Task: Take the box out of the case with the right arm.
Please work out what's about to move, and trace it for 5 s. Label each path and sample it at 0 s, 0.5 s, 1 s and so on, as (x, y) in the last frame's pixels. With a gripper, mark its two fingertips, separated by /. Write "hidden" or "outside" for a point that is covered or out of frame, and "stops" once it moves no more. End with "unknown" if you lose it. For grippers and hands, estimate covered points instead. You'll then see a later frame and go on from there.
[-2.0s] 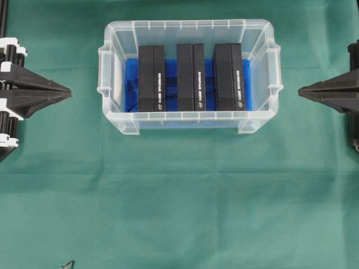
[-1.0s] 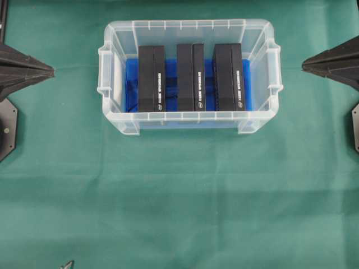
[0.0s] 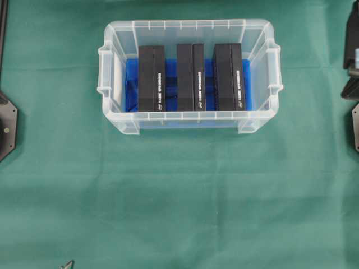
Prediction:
robot's right gripper: (352, 100)/(352, 99) (356, 101)/(357, 100) (356, 96)/(358, 96) (352, 87)/(353, 87) (345, 62)/(346, 61) (337, 56)/(355, 55) (321, 56)/outside (321, 56)/outside (290, 53)/(335, 51) (205, 53)/(249, 51) (168, 62)/(211, 60)

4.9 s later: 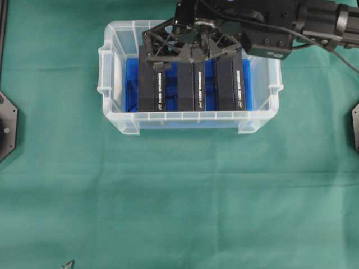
black box: (191, 79) (191, 79) (191, 79) (191, 79) (191, 79) (191, 79) (191, 79) (191, 79) (191, 79) (190, 79) (188, 69)
robot's right gripper: (169, 62)/(212, 59) (168, 63)/(211, 60) (168, 62)/(211, 60) (168, 62)/(211, 60) (168, 63)/(210, 60) (173, 73)/(213, 70) (170, 82)/(208, 81) (170, 85)/(207, 84) (178, 85)/(205, 85) (177, 85)/(204, 85) (175, 72)/(205, 72)

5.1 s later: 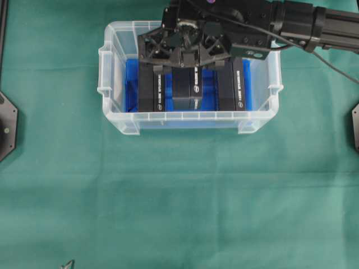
black box: (187, 67) (191, 52) (192, 49) (192, 49) (192, 49) (192, 49) (192, 49) (191, 90) (194, 128) (199, 163) (201, 185)
robot's right gripper: (175, 69)/(205, 69) (177, 47)/(211, 48) (178, 46)/(211, 48) (177, 46)/(211, 47) (177, 46)/(211, 48) (178, 46)/(211, 47) (178, 46)/(211, 47) (178, 78)/(212, 79) (181, 148)/(217, 150) (188, 175)/(225, 177) (184, 180)/(218, 182)

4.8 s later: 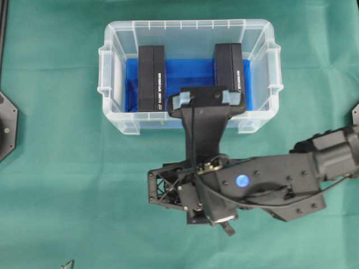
black box: (202, 185) (198, 186) (194, 187) (196, 188) (202, 189) stops
robot's right gripper: (188, 176)/(223, 178) (186, 184)/(216, 185) (185, 185)/(213, 188) (179, 187)/(207, 189) (183, 185)/(221, 188) (184, 183)/(223, 186) (186, 169)/(229, 171) (211, 170)/(255, 171) (278, 170)/(322, 172) (308, 163)/(352, 166) (309, 119)/(352, 120)

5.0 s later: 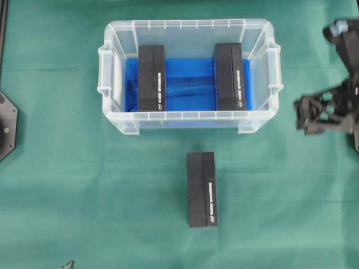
robot's right gripper: (309, 118)/(352, 119) (313, 66)/(355, 65) (314, 62)/(355, 61) (312, 62)/(354, 61) (261, 54)/(303, 52) (182, 60)/(223, 58) (131, 65)/(171, 63) (131, 68)/(172, 65) (128, 68)/(169, 66) (125, 70)/(167, 67) (125, 70)/(167, 67)

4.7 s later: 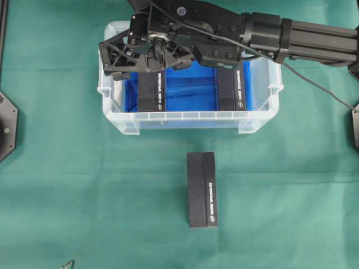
black box: (152, 80) (152, 80) (152, 80) (152, 80) (152, 80) (152, 80) (152, 80) (152, 79) (152, 73) (151, 55) (150, 49)
robot's right gripper: (125, 70)/(167, 67) (125, 70)/(167, 67) (126, 71)/(167, 68) (131, 76)/(170, 73) (135, 81)/(172, 78) (133, 83)/(170, 82) (139, 85)/(168, 84) (139, 84)/(167, 83) (139, 72)/(168, 71) (136, 47)/(170, 47) (133, 41)/(168, 42)

